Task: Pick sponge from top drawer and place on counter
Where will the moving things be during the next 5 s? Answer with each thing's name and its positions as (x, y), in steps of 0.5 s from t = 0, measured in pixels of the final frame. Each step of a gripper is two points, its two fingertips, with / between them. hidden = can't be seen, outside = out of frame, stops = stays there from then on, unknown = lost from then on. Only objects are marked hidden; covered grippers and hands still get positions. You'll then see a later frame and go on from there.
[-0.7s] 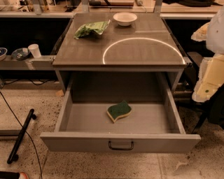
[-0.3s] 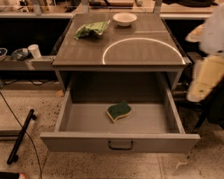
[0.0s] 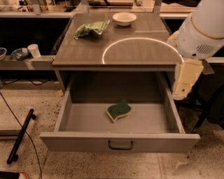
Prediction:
green and yellow sponge: (119, 112) (119, 112) (119, 112) (119, 112) (119, 112) (119, 112) (119, 112) (119, 112) (119, 110) (119, 107) (121, 102)
robot gripper: (177, 98)/(167, 43) (147, 117)/(129, 75) (134, 126)/(114, 90) (132, 127)/(112, 93) (133, 123)/(108, 92) (133, 120)/(105, 94) (129, 120)/(106, 98) (125, 119)/(106, 102) (122, 117)/(108, 102) (121, 114)/(111, 100) (123, 110)/(112, 95)

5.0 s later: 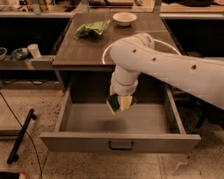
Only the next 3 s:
green and yellow sponge: (121, 102) (125, 87) (128, 71) (128, 55) (123, 37) (119, 38) (114, 40)
robot gripper: (123, 110)/(112, 95) (126, 94)/(116, 79) (128, 78)/(120, 64) (128, 61)/(122, 48) (120, 44)/(119, 32) (115, 44)/(115, 33) (110, 44)/(111, 34)

